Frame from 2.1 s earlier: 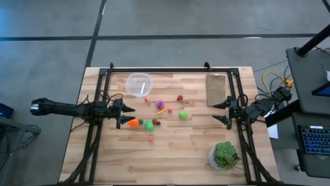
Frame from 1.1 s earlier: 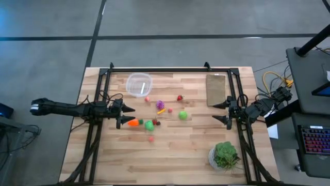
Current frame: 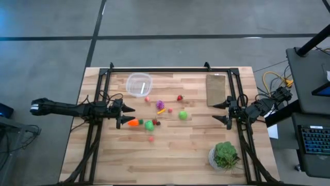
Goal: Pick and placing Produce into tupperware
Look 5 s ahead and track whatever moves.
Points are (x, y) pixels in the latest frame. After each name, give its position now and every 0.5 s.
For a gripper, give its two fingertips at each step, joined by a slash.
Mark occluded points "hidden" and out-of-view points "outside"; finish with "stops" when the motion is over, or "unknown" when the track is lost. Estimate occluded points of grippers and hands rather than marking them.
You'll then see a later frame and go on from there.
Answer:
robot's right gripper: (212, 115)/(213, 106) (212, 115)/(213, 106) (212, 115)/(213, 106) (212, 115)/(213, 106) (212, 115)/(213, 106) (212, 115)/(213, 106) (212, 115)/(213, 106) (212, 115)/(213, 106) (212, 114)/(213, 105) (224, 98)/(220, 94) (228, 91)/(223, 87)

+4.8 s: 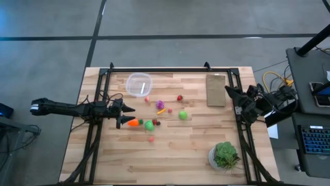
robot's right gripper: (229, 91)/(225, 87) (228, 89)/(224, 84) (233, 76)/(229, 73) (219, 91)/(227, 87) (202, 97)/(209, 90) (188, 104)/(186, 95) (181, 99)/(179, 91) (181, 102)/(179, 94) (181, 100)/(179, 93) (181, 101)/(180, 95) (181, 100)/(180, 95)

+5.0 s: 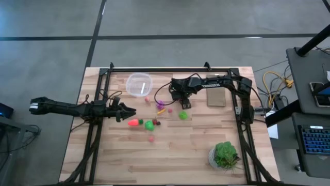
red toy strawberry: hidden hidden (159, 85) (156, 85) (161, 85) (166, 88) (167, 93) (165, 90) stops
robot's left gripper: (136, 111)/(137, 114) (136, 111)/(137, 114) (136, 111)/(137, 114) (137, 111)/(137, 114) (136, 99)/(136, 102) (144, 97)/(146, 103) (147, 85)/(150, 94) (154, 84)/(155, 94) (156, 82)/(158, 91) (160, 85)/(162, 94) (164, 85)/(166, 94)
robot's right gripper: (181, 100)/(180, 95) (178, 98)/(178, 94) (159, 88)/(160, 83) (154, 87)/(155, 83) (160, 85)/(161, 82) (169, 93)/(170, 89) (168, 97)/(169, 94) (165, 93)/(166, 90) stops

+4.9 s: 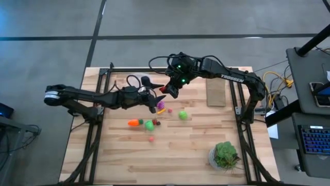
red toy strawberry: (162, 89) (162, 89) (162, 89) (158, 87) (142, 85) (135, 87) hidden (135, 91) stops
robot's left gripper: (164, 85)/(165, 94) (164, 86)/(165, 92) (163, 86)/(164, 90) (160, 83)/(161, 87) (135, 80)/(138, 84) (130, 86)/(133, 88) (135, 84)/(138, 86) (137, 86)/(141, 90) (141, 76)/(144, 81) (136, 74)/(138, 79) (138, 78)/(140, 83)
robot's right gripper: (163, 92)/(165, 89) (163, 93)/(165, 89) (163, 93)/(165, 89) (167, 96)/(170, 90) (174, 92)/(179, 85) (176, 89)/(181, 82) (176, 88)/(181, 82) (176, 88)/(181, 81) (189, 98)/(192, 89) (189, 110)/(190, 101) (186, 118)/(186, 108)

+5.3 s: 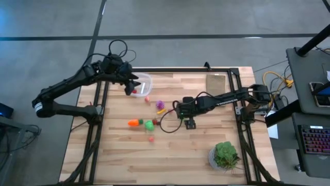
light green toy apple: (183, 115) hidden hidden (182, 114) (175, 107) (161, 89) (153, 81) (151, 79) (150, 77) (151, 75) (152, 72)
robot's left gripper: (138, 78)/(140, 83) (138, 78)/(140, 83) (138, 78)/(140, 82) (138, 78)/(140, 82) (137, 79)/(140, 84) (136, 80)/(139, 86) (141, 77)/(144, 86) (145, 74)/(147, 83) (147, 73)/(150, 82) stops
robot's right gripper: (184, 120)/(184, 110) (183, 121)/(182, 111) (183, 119)/(183, 110) (182, 116)/(182, 109) (172, 110)/(174, 102) (159, 92)/(162, 86) (152, 85)/(155, 81) (150, 82)/(153, 79) (150, 81)/(153, 78) (151, 78)/(154, 74) (152, 76)/(155, 72)

